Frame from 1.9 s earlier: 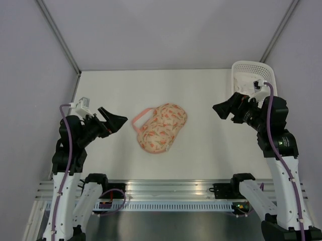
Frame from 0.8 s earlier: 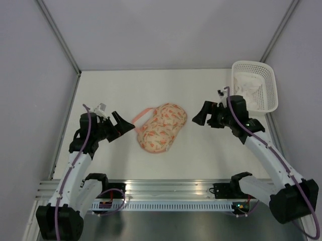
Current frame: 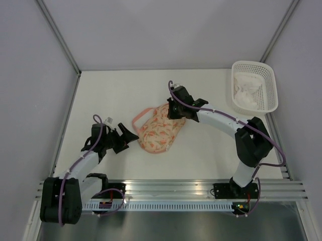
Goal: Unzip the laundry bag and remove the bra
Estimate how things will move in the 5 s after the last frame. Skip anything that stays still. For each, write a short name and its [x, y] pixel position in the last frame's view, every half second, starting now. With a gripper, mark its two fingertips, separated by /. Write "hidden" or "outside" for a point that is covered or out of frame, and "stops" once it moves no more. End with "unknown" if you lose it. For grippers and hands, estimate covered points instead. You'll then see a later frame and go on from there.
peach patterned laundry bag: [160, 128] [160, 128] [164, 127] [164, 119] [160, 91] [149, 98] [151, 109] [155, 117] stops
robot's left gripper: [129, 145]/[138, 137] [140, 138]/[148, 131] [148, 137]/[153, 130] [159, 129]/[159, 128] [160, 90]/[160, 90] [155, 102]/[155, 102] [157, 117]/[157, 117] [161, 131]/[162, 131] [166, 127]/[180, 136] [141, 107]/[155, 104] [132, 115]/[144, 110]
robot's right gripper: [168, 116]/[168, 116] [166, 124]/[166, 124] [166, 127]/[166, 127] [167, 125]/[167, 125] [162, 121]/[172, 121] [174, 111]/[189, 111] [185, 111]/[200, 112] [210, 99]/[228, 103] [219, 99]/[239, 105] [212, 109]/[215, 110] [170, 117]/[170, 117]

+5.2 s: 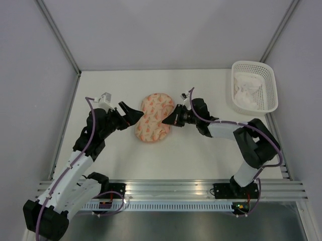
peach patterned laundry bag: [155, 117] [155, 118] [164, 121] [171, 122] [171, 122] [172, 122] [172, 122] [171, 122] [169, 114] [172, 110] [172, 109]
robot's left gripper: [131, 117]/[142, 112] [130, 118]/[141, 113] [126, 122]/[139, 115] [154, 129]/[163, 125] [161, 131]/[171, 125] [159, 141]/[170, 132] [165, 133]/[172, 127] [167, 130]/[167, 130] [162, 118]/[162, 118] [167, 115]/[167, 115] [169, 114]/[169, 114]
robot's right gripper: [162, 122]/[162, 122] [159, 128]/[159, 128] [177, 133]/[177, 133] [186, 129]/[186, 129] [186, 129]/[186, 129] [187, 129]/[187, 129] [187, 128]/[187, 128] [182, 127]/[192, 126] [184, 113]/[199, 110] [183, 125]/[191, 124] [175, 129]/[182, 127]

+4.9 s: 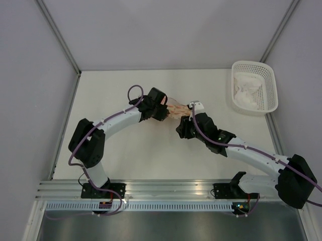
peach patterned laundry bag: [173, 108] [171, 109] [171, 109] [171, 109] [173, 110] [172, 109] [171, 110] [171, 113] [170, 115] [169, 117] [164, 121]
robot's left gripper: [169, 114]/[169, 114] [171, 116]/[171, 116] [172, 118]/[172, 118] [173, 119]/[173, 119] [174, 118]/[174, 118] [167, 118]/[167, 118] [165, 117]/[165, 117] [164, 114]/[164, 114] [160, 120]/[165, 112] [144, 130]/[154, 123] [144, 150]/[153, 139]
robot's right gripper: [176, 129]/[183, 127] [177, 127]/[182, 126] [178, 125]/[183, 124] [181, 123]/[181, 123] [188, 124]/[188, 124] [189, 126]/[189, 126] [186, 129]/[186, 129] [188, 132]/[188, 132] [191, 132]/[191, 132] [190, 133]/[190, 133] [169, 143]/[169, 143]

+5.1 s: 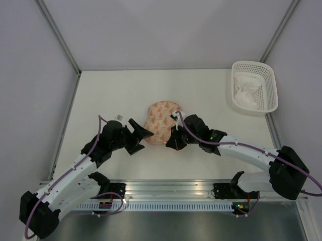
peach patterned laundry bag: [163, 123] [161, 124] [160, 120] [159, 119] [159, 118] [159, 118] [161, 116] [162, 116] [155, 121] [155, 120] [163, 131]
robot's left gripper: [144, 145]/[153, 134] [149, 148]/[158, 134] [145, 155]/[153, 140] [147, 151]/[153, 136] [149, 148]/[153, 133] [151, 133]/[151, 132] [149, 126]/[149, 125] [145, 119]/[145, 118] [140, 126]/[140, 126] [138, 125]/[138, 125] [134, 132]/[141, 124]
robot's right gripper: [166, 145]/[166, 145] [157, 144]/[157, 144] [157, 143]/[157, 143] [155, 140]/[155, 140] [155, 140]/[155, 140] [157, 139]/[157, 139] [161, 137]/[161, 137] [166, 133]/[166, 133] [175, 132]/[175, 132] [181, 132]/[181, 132] [189, 132]/[189, 132]

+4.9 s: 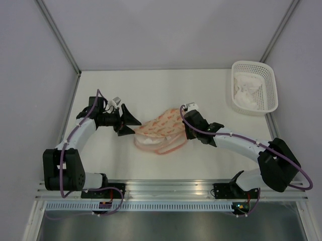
peach patterned laundry bag: [162, 131] [167, 134] [155, 137] [142, 134] [140, 133] [139, 133] [139, 132] [141, 126] [143, 122] [144, 122] [146, 125]
robot's left gripper: [135, 132]/[141, 124] [131, 134]/[139, 125] [129, 144]/[137, 134] [127, 147]/[133, 136] [129, 152]/[134, 138] [134, 148]/[138, 133] [139, 142]/[142, 131] [141, 134]/[141, 134] [141, 128]/[141, 128] [139, 127]/[139, 127] [138, 129]/[138, 129]
robot's right gripper: [188, 132]/[188, 132] [195, 131]/[195, 131] [178, 149]/[178, 149] [152, 151]/[152, 151] [142, 150]/[142, 150] [142, 150]/[142, 150] [142, 150]/[142, 150] [144, 147]/[144, 147] [153, 142]/[153, 142] [161, 142]/[161, 142] [170, 142]/[170, 142]

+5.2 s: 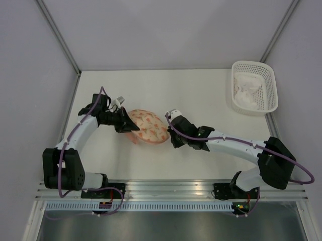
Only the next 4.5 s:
peach patterned laundry bag: [147, 127] [148, 131] [148, 135] [150, 139] [154, 140] [169, 127] [172, 119] stops
robot's left gripper: [139, 130]/[139, 130] [145, 138]/[145, 138] [146, 143]/[147, 142] [148, 144]/[149, 144] [151, 147]/[151, 147] [159, 135]/[166, 132] [156, 125]/[167, 120] [134, 123]/[145, 116] [128, 135]/[139, 126] [129, 136]/[139, 128]
robot's right gripper: [172, 141]/[172, 141] [176, 139]/[176, 139] [178, 136]/[178, 136] [176, 132]/[176, 132] [183, 126]/[200, 122] [185, 124]/[202, 120] [181, 129]/[197, 124] [170, 132]/[184, 126] [152, 124]/[163, 119] [160, 117]/[165, 116]

